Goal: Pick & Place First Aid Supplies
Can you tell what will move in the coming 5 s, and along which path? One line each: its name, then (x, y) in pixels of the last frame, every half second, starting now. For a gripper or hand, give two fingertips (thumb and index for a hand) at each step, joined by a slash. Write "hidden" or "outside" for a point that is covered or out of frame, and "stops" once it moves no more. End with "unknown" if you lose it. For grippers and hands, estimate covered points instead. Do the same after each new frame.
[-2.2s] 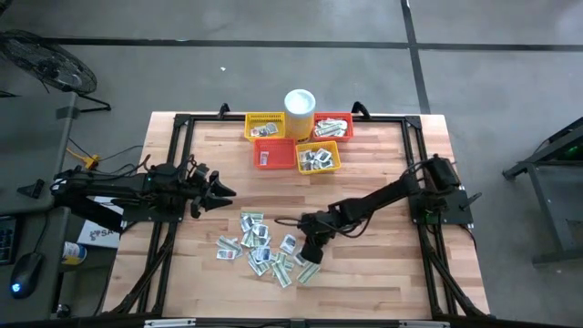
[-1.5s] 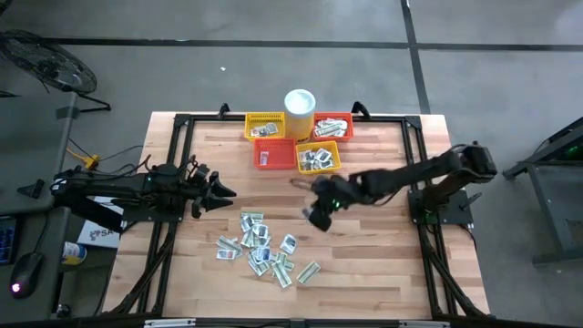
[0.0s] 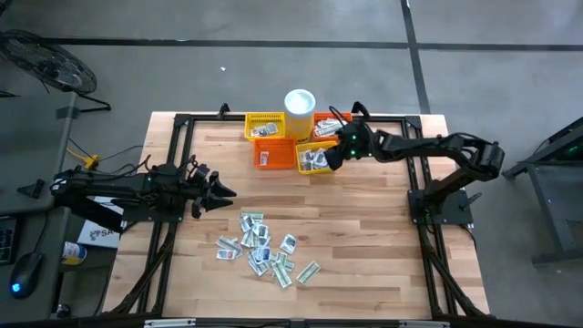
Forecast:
robot's right gripper: (324, 153)/(327, 151) (319, 166)/(323, 159) (319, 197)/(315, 185) (306, 219)/(298, 208) (301, 236)/(291, 227) (303, 248)/(293, 240) (302, 247)/(296, 240) (299, 242)/(299, 242) (297, 231)/(297, 231) (319, 198)/(319, 198) (329, 170)/(329, 170)

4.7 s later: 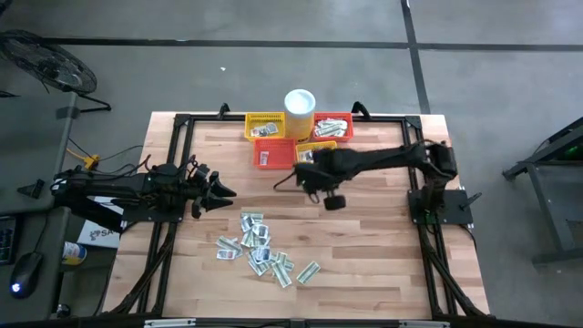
robot's right gripper: (326, 183)/(326, 183) (325, 163)/(325, 163) (319, 157)/(319, 157) (318, 160)/(317, 158) (319, 167)/(319, 156) (320, 209)/(325, 200) (314, 249)/(321, 242) (310, 266)/(317, 258) (312, 271)/(319, 263) (317, 266)/(322, 261) (320, 263)/(322, 263)

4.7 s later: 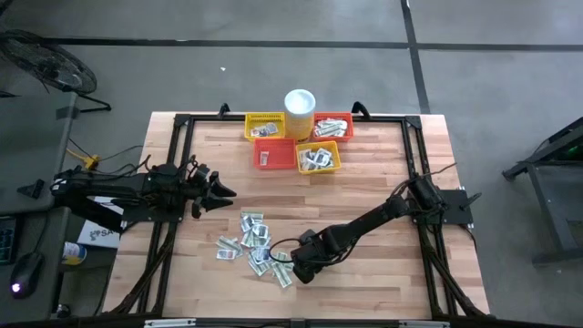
robot's right gripper: (319, 265)/(323, 261) (321, 263)/(321, 263) (319, 256)/(319, 256) (315, 251)/(315, 251) (329, 207)/(329, 207) (345, 141)/(345, 141) (351, 110)/(351, 110) (339, 109)/(339, 109) (339, 115)/(339, 115) (342, 125)/(342, 125) (338, 119)/(346, 116)

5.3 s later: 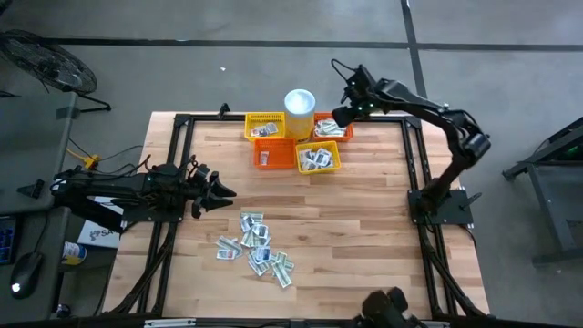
robot's right gripper: (342, 118)/(350, 114) (330, 143)/(336, 137) (307, 187)/(311, 177) (298, 238)/(297, 225) (304, 284)/(300, 273) (302, 294)/(296, 284) (297, 291)/(292, 281) (293, 292)/(288, 280) (293, 291)/(287, 277) (291, 288)/(284, 275) (288, 291)/(281, 278)

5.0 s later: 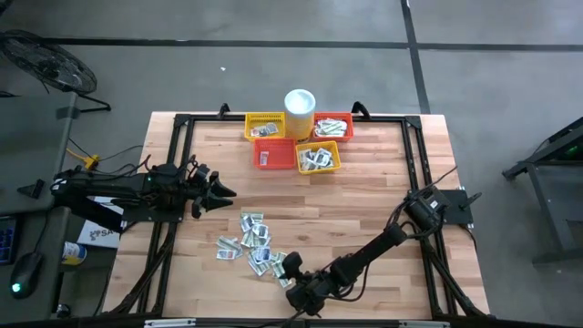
wrapped adhesive bandage: (281, 275) (282, 275) (283, 275) (284, 275) (291, 266) (308, 231) (320, 180) (323, 143) (326, 129) stops
human hand: outside outside outside outside outside outside outside outside outside (363, 326)/(380, 315) (355, 322)/(380, 301)
robot's right gripper: (288, 291)/(281, 278) (289, 283)/(285, 273) (287, 278)/(286, 273) (288, 281)/(288, 281) (290, 274)/(290, 274) (308, 235)/(308, 235) (329, 189)/(329, 189) (333, 147)/(333, 147) (332, 131)/(332, 131) stops

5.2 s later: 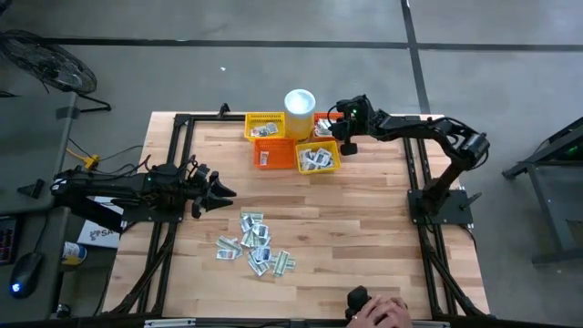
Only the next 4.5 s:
robot's right gripper: (329, 128)/(329, 128) (329, 128)/(328, 126) (327, 128)/(329, 118) (322, 142)/(326, 132) (309, 176)/(312, 165) (313, 214)/(314, 204) (323, 240)/(316, 228) (314, 249)/(308, 237) (302, 256)/(303, 244) (301, 255)/(304, 247)

